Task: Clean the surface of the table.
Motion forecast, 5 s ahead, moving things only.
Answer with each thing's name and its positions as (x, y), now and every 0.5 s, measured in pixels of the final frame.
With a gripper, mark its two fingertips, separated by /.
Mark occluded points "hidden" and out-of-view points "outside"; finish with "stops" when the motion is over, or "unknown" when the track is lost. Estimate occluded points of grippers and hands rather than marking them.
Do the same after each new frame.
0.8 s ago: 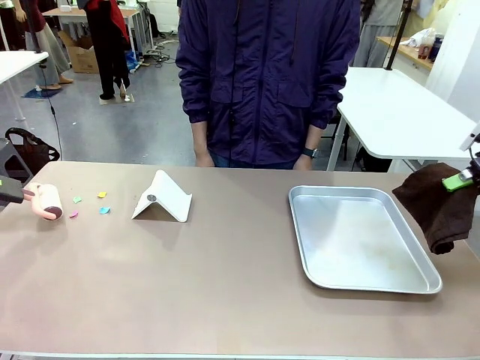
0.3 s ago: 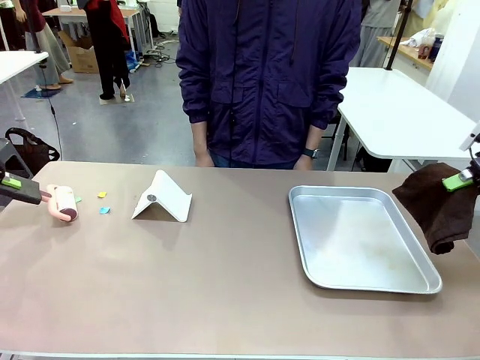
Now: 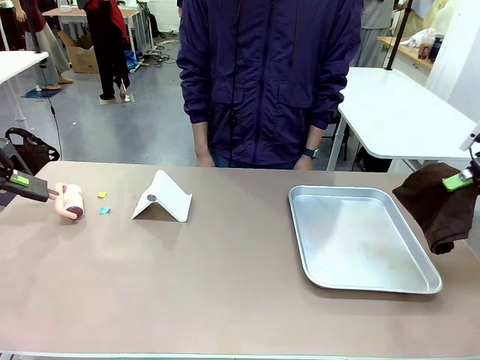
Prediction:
pink lint roller with black handle: (47, 195) (71, 191) (93, 188) (88, 162) (48, 183) (10, 209) (8, 208) (7, 208) (7, 208) (40, 183) (89, 158)
brown cloth: (438, 205) (438, 205) (438, 205) (438, 205) (438, 205) (438, 205) (438, 205) (438, 205) (438, 205) (391, 179) (333, 167)
green paper scrap: hidden hidden hidden hidden hidden (51, 197) (48, 196) (47, 195) (47, 195) (91, 180) (117, 172)
pink paper scrap: hidden (103, 195) hidden hidden hidden hidden (29, 230) (29, 230) (29, 230) hidden hidden
robot's left gripper: (26, 185)/(21, 191) (53, 181)/(48, 187) (78, 177)/(72, 183) (76, 157)/(72, 163) (14, 153)/(13, 161) outside outside outside outside outside (63, 128)/(59, 136)
robot's right gripper: (440, 187)/(440, 187) (440, 187)/(440, 187) (440, 187)/(440, 187) (440, 187)/(440, 187) (441, 187)/(441, 187) (441, 187)/(441, 187) (440, 187)/(440, 187) (440, 187)/(440, 187) (440, 187)/(440, 187) (407, 163)/(407, 163) (318, 145)/(318, 145)

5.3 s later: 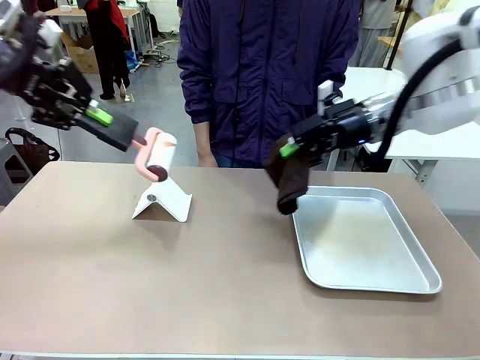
pink lint roller with black handle: (133, 142) (161, 171) (163, 173) (161, 173) (163, 184) (165, 187) stops
brown cloth: (289, 173) (257, 204) (257, 208) (259, 212) stops
robot's left gripper: (112, 124)/(106, 131) (144, 154)/(138, 159) (149, 158)/(143, 163) (148, 159)/(142, 163) (152, 169)/(146, 173) (155, 172)/(149, 175) (160, 165)/(134, 178) (158, 165)/(133, 176) (151, 159)/(123, 172) (121, 160)/(96, 178) (64, 193)/(59, 217)
robot's right gripper: (275, 157)/(275, 157) (244, 190)/(244, 190) (244, 195)/(244, 195) (248, 195)/(248, 195) (251, 198)/(251, 198) (248, 200)/(248, 200) (256, 205)/(246, 194) (258, 206)/(245, 193) (271, 213)/(247, 198) (292, 196)/(262, 182) (329, 198)/(311, 170)

